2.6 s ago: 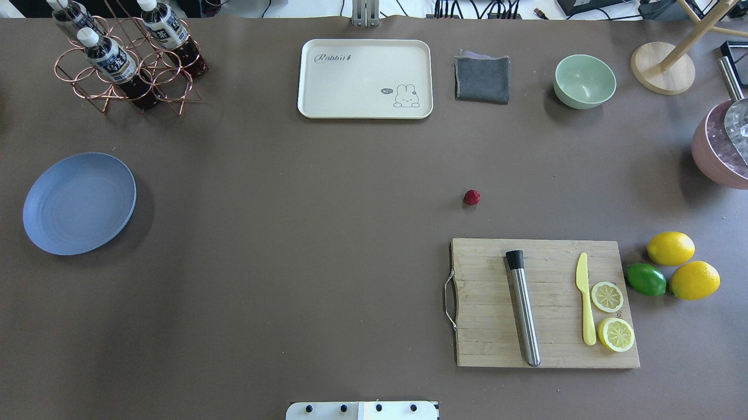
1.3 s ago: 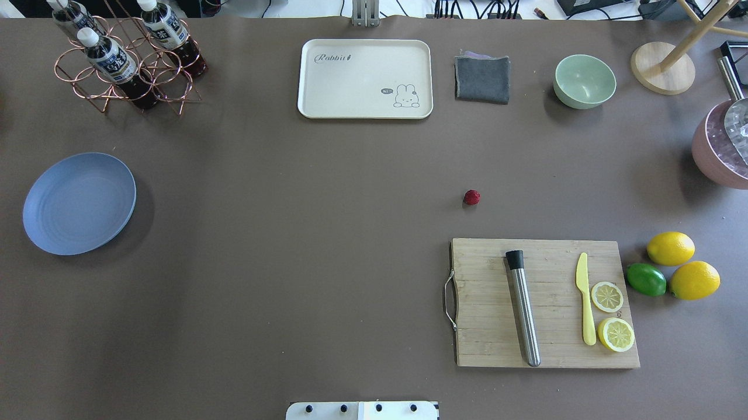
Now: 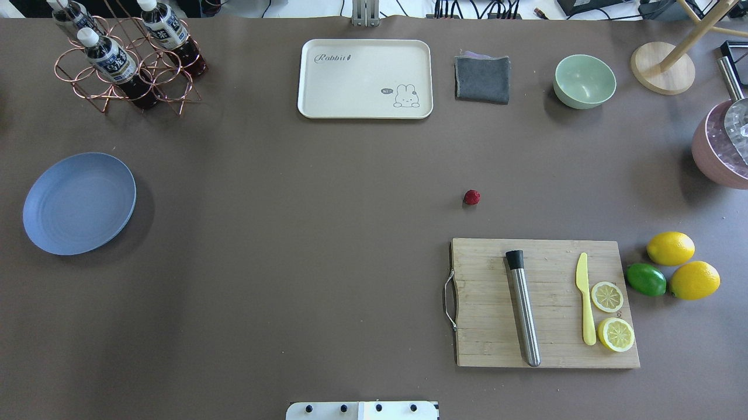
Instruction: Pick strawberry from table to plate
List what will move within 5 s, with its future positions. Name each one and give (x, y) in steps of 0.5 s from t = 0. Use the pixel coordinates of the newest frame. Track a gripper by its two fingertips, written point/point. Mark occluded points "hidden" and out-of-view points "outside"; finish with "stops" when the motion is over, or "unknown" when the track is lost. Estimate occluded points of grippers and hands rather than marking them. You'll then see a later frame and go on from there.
blue plate: (79, 203) (79, 203) (79, 203) (79, 203) (79, 203) (79, 203) (84, 202) (113, 201) (207, 199) (302, 198) (334, 209)
robot's left gripper: outside outside outside outside outside/(34, 194) (16, 198)/(46, 199) (33, 198)/(43, 198) (54, 192)/(55, 192) (136, 168)/(138, 167) (241, 195)/(243, 195) (299, 234)/(301, 233)
robot's right gripper: outside outside outside outside outside outside outside outside outside outside (723, 147)/outside

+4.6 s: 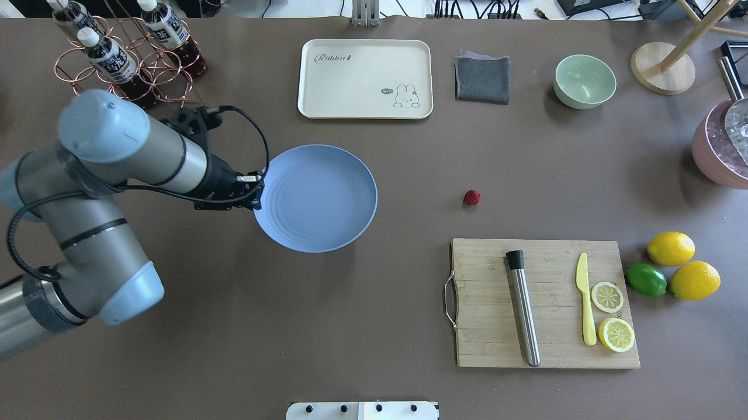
blue plate: (316, 198) (337, 211) (357, 223) (365, 230) (366, 235) stops
red strawberry: (472, 197) (472, 197) (472, 197) (472, 197) (472, 197) (472, 197) (472, 197) (472, 197) (471, 197) (458, 199) (394, 216)
robot's left gripper: (254, 204)/(256, 203) (302, 234)/(304, 234) (307, 235)/(309, 234) (310, 241)/(311, 241) (309, 244)/(315, 242) (282, 231)/(314, 223) (226, 194)/(259, 192) (148, 167)/(182, 171) (103, 164)/(140, 170) stops
robot's right gripper: outside (714, 145)/outside (669, 147)/(713, 149) (651, 152)/(693, 151) (639, 156)/(681, 155) (580, 164)/(624, 165) (509, 191)/(553, 194) (462, 200)/(502, 200) (451, 199)/(485, 198) (451, 195)/(464, 194) (385, 214)/(399, 215)

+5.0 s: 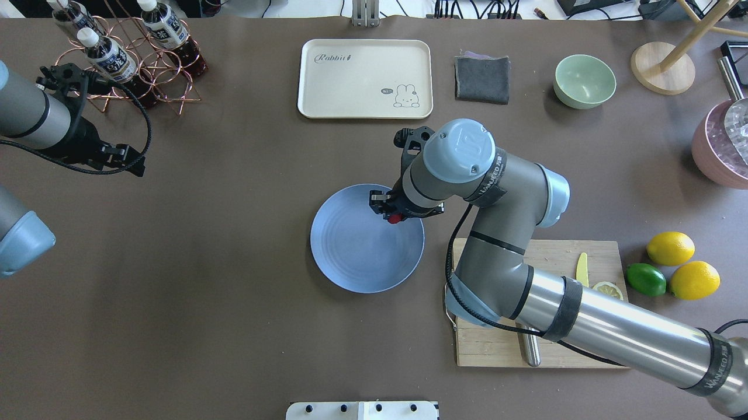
red strawberry: (394, 216) (374, 235) (366, 244) stops
robot's left gripper: (103, 164)/(140, 170) (103, 164)/(142, 170) (104, 164)/(142, 171) (98, 161)/(137, 168) (50, 140)/(89, 148) outside outside outside outside outside outside
robot's right gripper: (385, 214)/(399, 215) (360, 240)/(375, 241) (358, 241)/(377, 242) (398, 203)/(443, 208) (555, 161)/(601, 156) (737, 152)/outside outside outside stops

